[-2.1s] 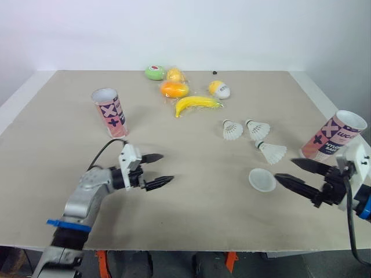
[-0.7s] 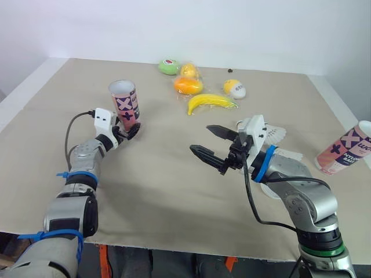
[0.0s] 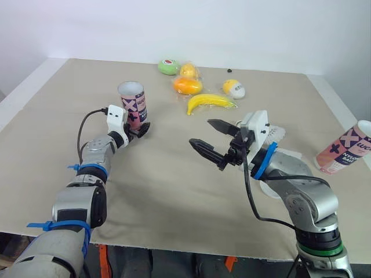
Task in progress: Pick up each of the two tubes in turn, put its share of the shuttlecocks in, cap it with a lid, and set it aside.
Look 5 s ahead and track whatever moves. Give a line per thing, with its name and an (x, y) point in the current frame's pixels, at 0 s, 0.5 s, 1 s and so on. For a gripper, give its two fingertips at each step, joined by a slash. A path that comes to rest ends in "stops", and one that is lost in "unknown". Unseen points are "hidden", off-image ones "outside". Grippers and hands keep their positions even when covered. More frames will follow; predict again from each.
pink shuttlecock tube: (133, 107) (137, 107) (142, 108) (146, 110) (151, 109) (153, 139) (156, 157) (160, 165) (165, 164) (166, 162) (167, 162)
white shuttlecock: (246, 131) (246, 131) (246, 131) (246, 131) (246, 131) (242, 130) (241, 127) (232, 116) (205, 126) (182, 147) (170, 160)
left gripper: (131, 116)/(150, 123) (136, 114)/(155, 120) (139, 114)/(158, 121) (143, 115)/(161, 123) (149, 113)/(166, 123) (154, 144)/(156, 159) (158, 163)/(154, 180) (162, 172)/(157, 189) (165, 170)/(160, 187) (166, 169)/(162, 186) (167, 169)/(163, 186)
right gripper: (207, 121)/(189, 141) (208, 120)/(189, 139) (210, 121)/(191, 140) (212, 123)/(193, 141) (222, 127)/(203, 143) (237, 133)/(218, 140) (238, 130)/(223, 134) (232, 121)/(225, 122) (213, 132)/(210, 137) (200, 139)/(201, 155) (221, 147)/(220, 166)

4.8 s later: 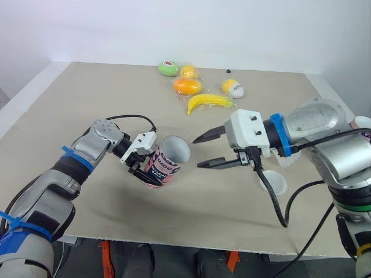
white shuttlecock: (286, 156) (288, 156) (284, 155) (287, 155) (275, 152) (244, 146) (213, 140) (190, 138) (179, 150) (172, 157) (171, 157)
right gripper: (192, 142)/(197, 166) (263, 153)/(254, 167) (294, 167)/(281, 175) (292, 161)/(278, 167) (279, 157)/(267, 162) (249, 151)/(240, 157) (220, 146)/(214, 152) (197, 142)/(194, 149) (200, 130)/(200, 149) (255, 124)/(243, 139) (282, 126)/(264, 133)

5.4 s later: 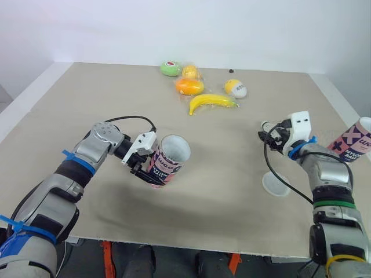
pink shuttlecock tube: (168, 161) (168, 161) (168, 161) (169, 160) (169, 160) (169, 160) (169, 160) (168, 159) (181, 156) (197, 160) (202, 164)
white shuttlecock: (274, 131) (272, 129) (214, 118) (184, 138) (174, 153) (174, 153) hidden (171, 152) (182, 147) (198, 151) (203, 156)
left gripper: (169, 168)/(165, 185) (169, 168)/(165, 185) (168, 167)/(164, 184) (169, 167)/(165, 184) (169, 167)/(165, 184) (169, 167)/(165, 184) (170, 167)/(166, 184) (169, 166)/(165, 182) (186, 163)/(186, 180) (203, 166)/(205, 184) (206, 170)/(208, 188)
right gripper: (275, 127)/(258, 133) (269, 127)/(263, 131) (215, 124)/(211, 129) (188, 144)/(186, 149) (179, 126)/(190, 162) (174, 148)/(176, 152) (165, 160)/(168, 164) (180, 138)/(182, 142) (231, 147)/(235, 161) (269, 163)/(271, 183) (270, 165)/(270, 179)

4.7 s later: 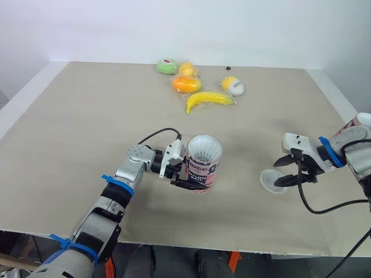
round white plastic lid: (274, 181) (270, 178) (265, 175) (226, 148) (211, 145) (205, 146) (204, 145) (204, 149) (200, 148) stops
left gripper: (207, 170)/(209, 188) (206, 171)/(207, 189) (205, 171)/(206, 189) (204, 170)/(205, 188) (204, 170)/(205, 188) (204, 169)/(205, 187) (203, 169)/(205, 187) (202, 170)/(203, 188) (201, 169)/(203, 187) (201, 169)/(202, 187) (200, 166)/(201, 184)
right gripper: (273, 166)/(274, 184) (268, 164)/(268, 175) (262, 162)/(262, 166) (218, 133)/(219, 137) (199, 129)/(201, 134) (193, 131)/(195, 135) (193, 130)/(195, 135) (194, 135)/(196, 140) (190, 137)/(194, 144) (184, 124)/(195, 147) (191, 133)/(196, 144)

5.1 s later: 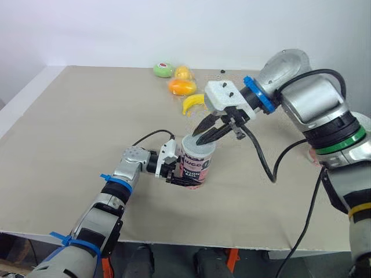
pink shuttlecock tube: (197, 162) (194, 162) (192, 162) (196, 162) (197, 163) (203, 159) (206, 159) (198, 159) stops
round white plastic lid: (199, 145) (197, 145) (194, 146) (198, 145) (199, 148) (213, 140) (219, 139) (202, 144) (200, 144) stops
left gripper: (200, 166)/(201, 184) (198, 166)/(200, 184) (197, 166)/(198, 184) (201, 166)/(202, 184) (198, 166)/(198, 191) (181, 168)/(180, 190) (182, 168)/(181, 190) (187, 165)/(185, 187) (185, 164)/(184, 186) (158, 158)/(157, 183) (155, 146)/(155, 171)
right gripper: (192, 136)/(196, 144) (190, 141)/(193, 147) (188, 147)/(191, 151) (201, 118)/(210, 142) (214, 145)/(220, 179) (222, 139)/(220, 169) (215, 131)/(213, 162) (203, 138)/(205, 173) (219, 116)/(219, 151) (236, 140)/(227, 163) (206, 152)/(200, 175)

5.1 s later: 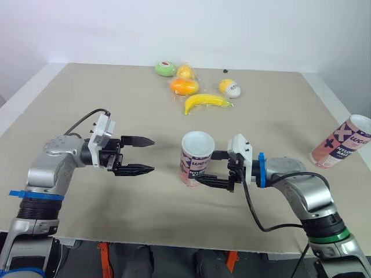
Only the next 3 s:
pink shuttlecock tube: (196, 159) (192, 158) (201, 155) (246, 145) (291, 135) (298, 132) (296, 131)
round white plastic lid: (198, 143) (194, 142) (203, 140) (254, 128) (306, 117) (313, 114) (310, 114)
left gripper: (155, 143)/(155, 169) (157, 144)/(157, 170) (164, 143)/(164, 169) (179, 134)/(181, 158) (195, 125)/(199, 148) (192, 131)/(197, 153) (185, 138)/(192, 160)
right gripper: (200, 154)/(194, 178) (192, 154)/(184, 176) (199, 155)/(189, 170) (242, 147)/(228, 158) (286, 139)/(267, 147) (285, 152)/(268, 161) (276, 167)/(260, 178)

